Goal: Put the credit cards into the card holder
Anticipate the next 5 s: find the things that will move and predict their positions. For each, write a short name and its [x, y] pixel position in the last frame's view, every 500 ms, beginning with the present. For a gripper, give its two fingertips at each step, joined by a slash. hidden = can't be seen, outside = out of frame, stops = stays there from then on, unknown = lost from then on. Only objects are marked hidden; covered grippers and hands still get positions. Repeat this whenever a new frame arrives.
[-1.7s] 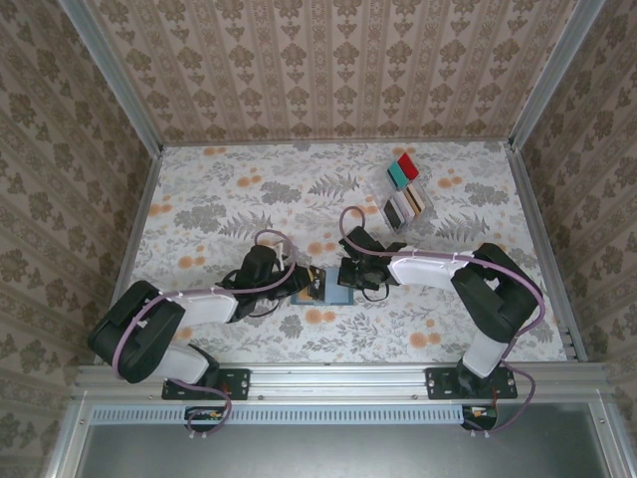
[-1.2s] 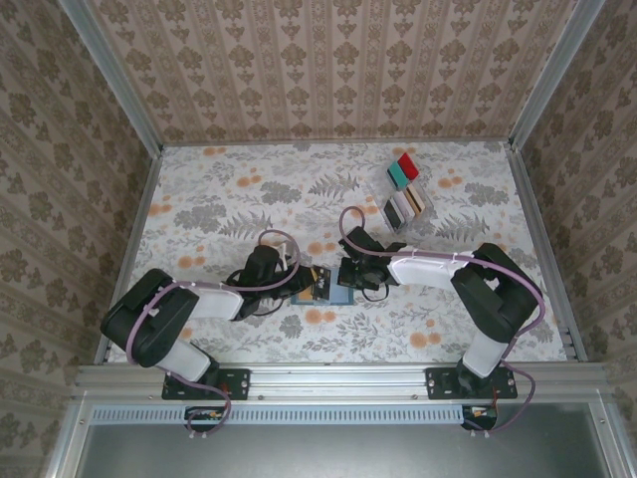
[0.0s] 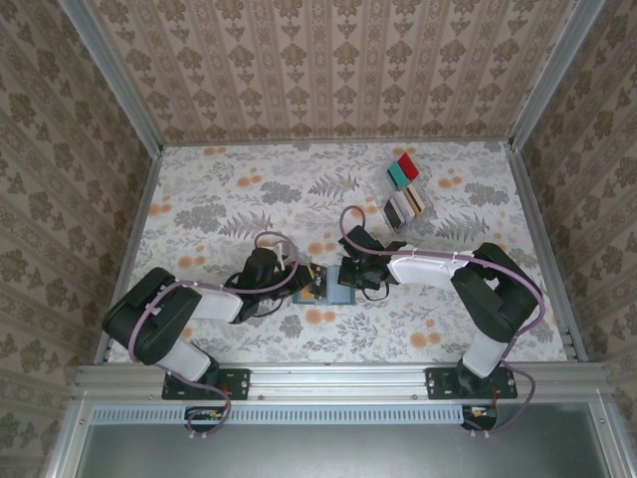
robot's left gripper: [312, 274]/[312, 274] [314, 274]/[314, 274] [314, 274]/[314, 274] [316, 275]/[316, 275] [318, 276]/[318, 276] [315, 277]/[315, 277] [318, 278]/[318, 278] [320, 278]/[321, 278] [325, 280]/[329, 278] [324, 283]/[332, 281] [319, 285]/[330, 283]
robot's right gripper: [346, 280]/[347, 280] [349, 280]/[350, 280] [350, 282]/[351, 282] [351, 282]/[351, 282] [351, 282]/[351, 282] [351, 282]/[351, 282] [351, 282]/[351, 282] [354, 278]/[358, 279] [364, 283]/[365, 283] [362, 282]/[362, 283] [359, 282]/[359, 282]

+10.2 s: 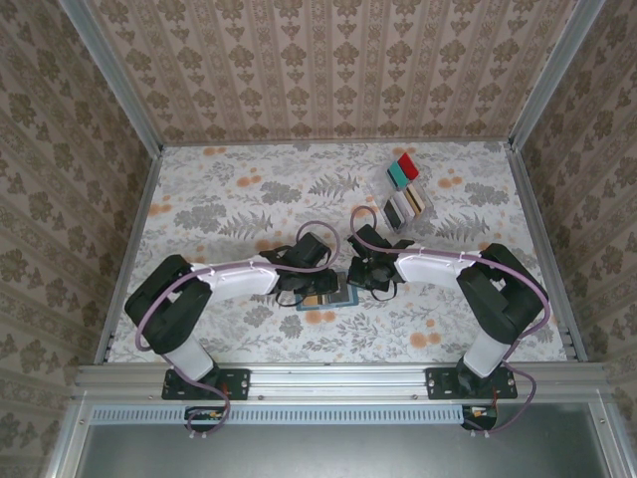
robot's left gripper: [322, 287]/[332, 286] [310, 277]/[327, 274] [289, 285]/[306, 279] [295, 286]/[309, 280] [312, 273]/[324, 269] [327, 275]/[338, 271] [332, 277]/[344, 272] stops
robot's right gripper: [356, 282]/[357, 282] [356, 282]/[357, 282] [356, 282]/[357, 282] [356, 282]/[356, 282] [353, 282]/[354, 282] [362, 275]/[363, 275] [368, 274]/[373, 276] [366, 278]/[371, 280] stops

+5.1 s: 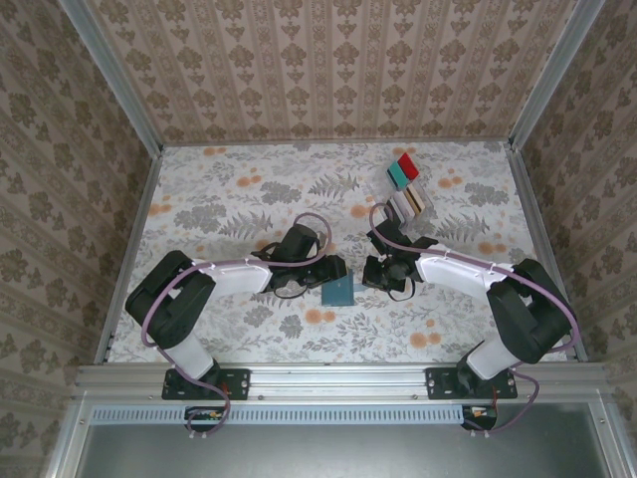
robot's left gripper: [331, 277]/[344, 272] [331, 277]/[344, 272] [331, 277]/[344, 272] [331, 277]/[344, 272] [331, 277]/[344, 272] [331, 277]/[344, 272] [323, 273]/[339, 268] [316, 279]/[330, 275] [322, 286]/[331, 284] [326, 285]/[333, 283] [327, 285]/[333, 283]
robot's right gripper: [367, 283]/[371, 284] [367, 283]/[371, 284] [367, 283]/[371, 284] [368, 282]/[370, 283] [367, 282]/[371, 283] [368, 283]/[369, 283] [367, 282]/[368, 282] [363, 282]/[363, 282] [356, 279]/[356, 279] [345, 283]/[346, 283] [344, 284]/[345, 284]

